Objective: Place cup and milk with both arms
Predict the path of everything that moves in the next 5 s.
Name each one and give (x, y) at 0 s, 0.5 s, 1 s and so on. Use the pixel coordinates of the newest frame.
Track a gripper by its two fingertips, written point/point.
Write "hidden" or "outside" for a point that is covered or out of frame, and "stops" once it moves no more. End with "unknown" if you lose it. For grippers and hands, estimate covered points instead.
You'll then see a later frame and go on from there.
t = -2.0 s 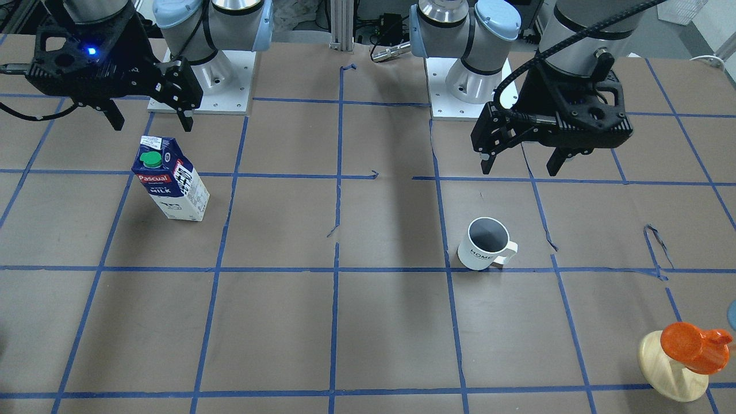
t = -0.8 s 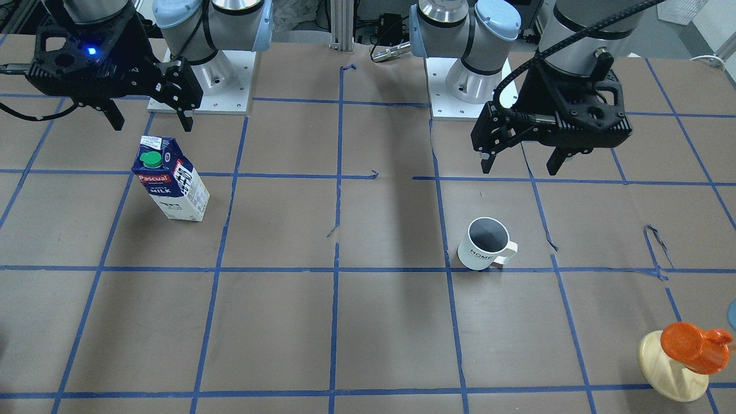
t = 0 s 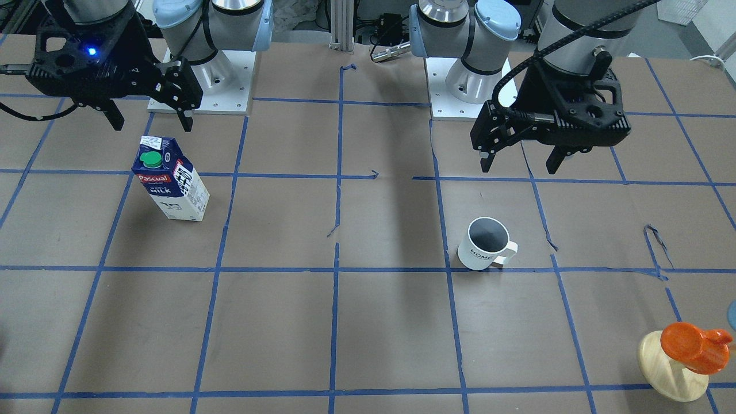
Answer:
white mug: (485, 244) (485, 244) (485, 244) (485, 244) (485, 244) (483, 245) (469, 251) (419, 287) (368, 322) (355, 333) (350, 341)
robot's left gripper: (545, 173)/(486, 172) (560, 173)/(503, 172) (572, 199)/(529, 202) (545, 222)/(507, 226) (528, 238)/(496, 241) (504, 241)/(495, 242) (490, 247)/(488, 247) (441, 281)/(438, 281) (386, 319)/(384, 319) (371, 332)/(369, 332) (366, 336)/(364, 336)
robot's right gripper: (188, 129)/(124, 126) (188, 129)/(124, 126) (188, 129)/(125, 127) (188, 129)/(125, 127) (188, 129)/(125, 127) (188, 129)/(125, 127) (188, 129)/(125, 127) (188, 130)/(125, 129) (186, 133)/(123, 131) (185, 142)/(123, 140) (172, 160)/(113, 159)

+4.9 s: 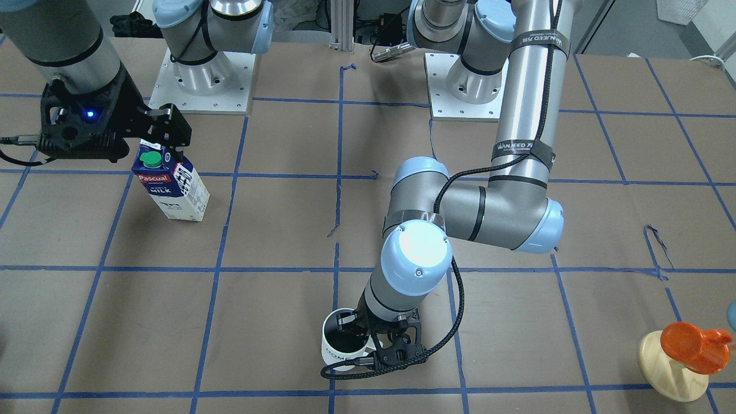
blue and white milk carton: (171, 181) (171, 181) (171, 181) (171, 181) (161, 192) (149, 205) (150, 230) (170, 271) (189, 313) (214, 330) (244, 331)
robot's left gripper: (366, 335)/(364, 336) (387, 323)/(373, 325) (477, 275)/(423, 277) (562, 189)/(503, 185) (559, 167)/(501, 163) (560, 170)/(501, 165) stops
robot's right gripper: (177, 157)/(118, 157) (158, 162)/(105, 160) (171, 160)/(123, 156) (179, 159)/(134, 155) (170, 162)/(143, 159) (157, 170)/(134, 168) (139, 219)/(112, 217) (143, 274)/(114, 273) (180, 307)/(154, 306) (245, 312)/(224, 311) (285, 322)/(264, 320)

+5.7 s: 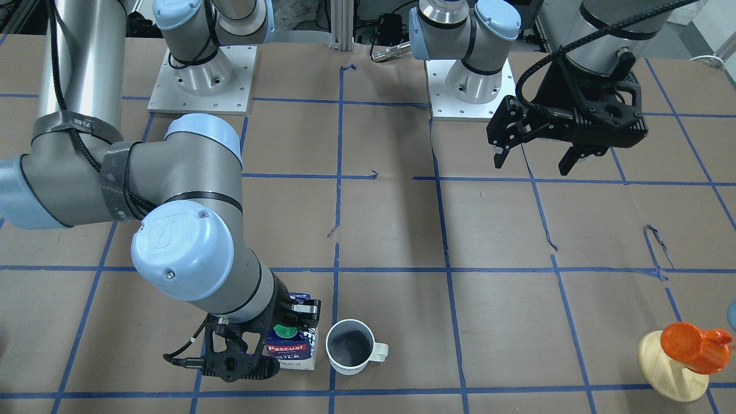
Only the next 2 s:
robot's right gripper: (301, 323)/(276, 321) (309, 311)/(255, 308) (274, 221)/(209, 220) (229, 126)/(164, 125) (222, 121)/(159, 119)

